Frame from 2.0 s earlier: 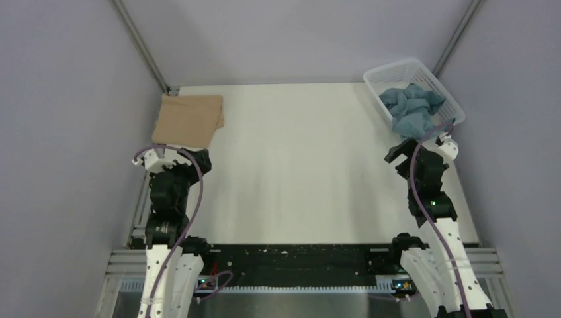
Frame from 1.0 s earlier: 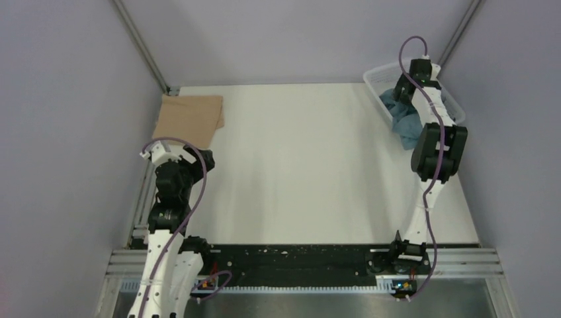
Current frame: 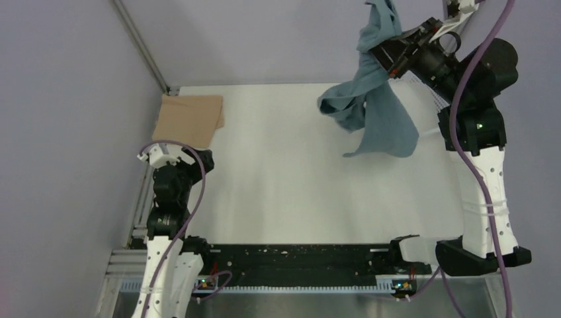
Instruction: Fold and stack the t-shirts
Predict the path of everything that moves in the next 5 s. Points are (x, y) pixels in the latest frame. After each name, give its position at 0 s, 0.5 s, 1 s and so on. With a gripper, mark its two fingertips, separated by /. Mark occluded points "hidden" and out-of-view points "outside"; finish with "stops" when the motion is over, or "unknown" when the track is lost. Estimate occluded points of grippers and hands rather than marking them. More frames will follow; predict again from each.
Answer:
blue t-shirt: (375, 98) (301, 138) (308, 178) (310, 177) (310, 177) (309, 172) (318, 165) (321, 162) (324, 161) (324, 151) (302, 137)
robot's left gripper: (190, 165)/(209, 151) (191, 166)/(209, 152) (207, 179)/(225, 164) (212, 200)/(228, 183) (217, 215)/(232, 197) (231, 209)/(245, 199) (234, 201)/(245, 193) (236, 194)/(248, 187) (259, 193)/(262, 192) (249, 145)/(249, 145) (197, 119)/(197, 119)
robot's right gripper: (362, 39)/(363, 38) (324, 47)/(325, 46) (362, 134)/(387, 141) (297, 185)/(321, 175) (303, 233)/(316, 224) (325, 195)/(326, 195) (352, 175)/(353, 175) (363, 169)/(363, 169) (364, 166)/(365, 166) (373, 133)/(373, 133) (419, 92)/(420, 92)

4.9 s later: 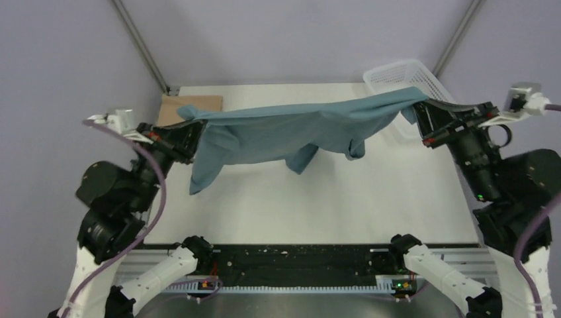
blue t-shirt: (298, 132) (333, 169) (322, 184) (314, 189) stops
robot's left gripper: (204, 116)/(204, 116) (214, 108)/(214, 108) (231, 135)/(254, 129) (237, 152)/(258, 144) (241, 142)/(259, 130) (228, 132)/(244, 119) (226, 127)/(244, 116) (273, 166)/(294, 161) (241, 174)/(262, 166) (216, 153)/(236, 140) (252, 187)/(274, 179)
robot's right gripper: (413, 92)/(413, 92) (447, 65)/(448, 64) (345, 112)/(366, 114) (329, 130)/(352, 133) (319, 154)/(341, 157) (337, 147)/(359, 154) (345, 149)/(367, 156) (333, 157)/(355, 161) (337, 156)/(359, 162) stops

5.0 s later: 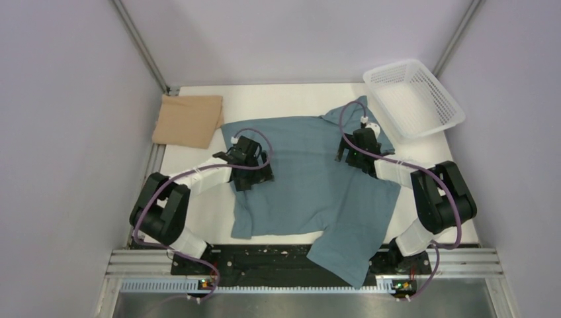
robot's left gripper: (250, 187)/(272, 179) (188, 192)/(204, 173) (223, 164)/(242, 151) (266, 171)/(286, 164) (271, 160)/(291, 153) (267, 146)/(286, 138) (235, 172)/(257, 162) (219, 206)/(240, 192) (225, 195)/(245, 181) (207, 214)/(224, 195) (212, 219)/(225, 206)
robot's right gripper: (339, 156)/(361, 161) (340, 156)/(362, 162) (344, 151)/(367, 157) (335, 128)/(357, 133) (331, 139)/(352, 144) (334, 124)/(355, 130) (347, 140)/(370, 147) (345, 147)/(367, 153) (350, 141)/(373, 148) stops

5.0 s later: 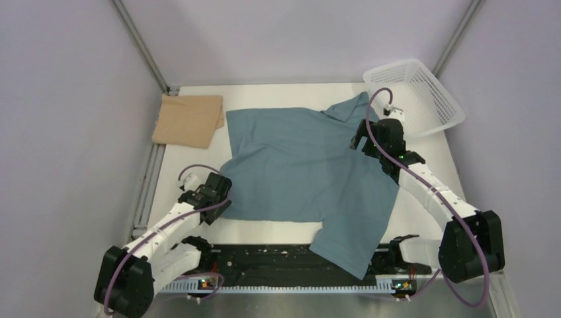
blue t-shirt: (310, 175) (310, 175) (310, 175) (311, 174) (310, 169) (309, 155) (308, 151) stops
robot's left gripper: (214, 216)/(225, 205) (224, 203)/(224, 203) (223, 205)/(223, 205) (222, 207)/(222, 207) (221, 209)/(221, 209) (222, 190)/(222, 190) (223, 166)/(223, 166) (215, 164)/(230, 147) (226, 160)/(244, 145) (235, 172)/(252, 159) (233, 172)/(250, 159)
robot's right gripper: (354, 139)/(377, 147) (343, 153)/(368, 156) (329, 236)/(347, 227) (341, 262)/(353, 254) (353, 242)/(353, 242) (357, 177)/(357, 177) (355, 147)/(356, 147) (340, 132)/(353, 132) (330, 147)/(352, 148) (320, 153)/(341, 155) (308, 103)/(328, 106)

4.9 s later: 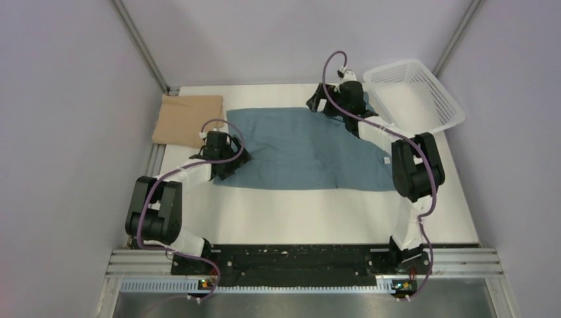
blue t-shirt: (308, 149) (308, 149) (312, 167) (311, 182) stops
robot's left gripper: (233, 171)/(251, 158) (240, 161)/(258, 148) (241, 183)/(256, 170) (230, 211)/(247, 196) (218, 157)/(237, 142) (220, 141)/(234, 133) (231, 144)/(231, 144) stops
robot's right gripper: (307, 104)/(326, 106) (320, 144)/(341, 147) (326, 171)/(348, 176) (336, 184)/(359, 190) (335, 140)/(358, 147) (340, 140)/(363, 146) (341, 142)/(365, 148) (342, 142)/(365, 146) (341, 130)/(361, 137) (334, 117)/(353, 124) (338, 125)/(357, 131)

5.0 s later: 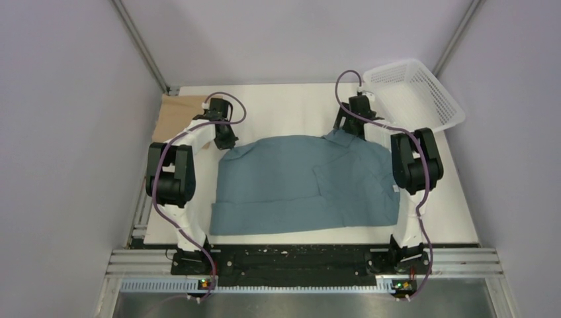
blue t-shirt: (309, 184) (308, 183) (308, 183) (309, 184) (311, 188) (311, 194) (311, 196) (311, 195) (311, 195) (290, 177) (292, 161)
robot's left gripper: (232, 147)/(232, 147) (232, 147)/(232, 147) (231, 147)/(231, 147) (230, 147)/(230, 147) (225, 164)/(225, 164) (224, 175)/(224, 175) (210, 194)/(225, 181) (224, 179)/(242, 164) (232, 187)/(250, 173) (240, 201)/(257, 186) (287, 205)/(303, 192)
robot's right gripper: (338, 125)/(357, 131) (331, 120)/(348, 125) (328, 119)/(342, 123) (341, 124)/(341, 124) (358, 142)/(358, 142) (359, 171)/(360, 171) (352, 200)/(364, 203) (338, 172)/(365, 174) (336, 184)/(359, 190) (303, 133)/(323, 137) (271, 113)/(288, 113)

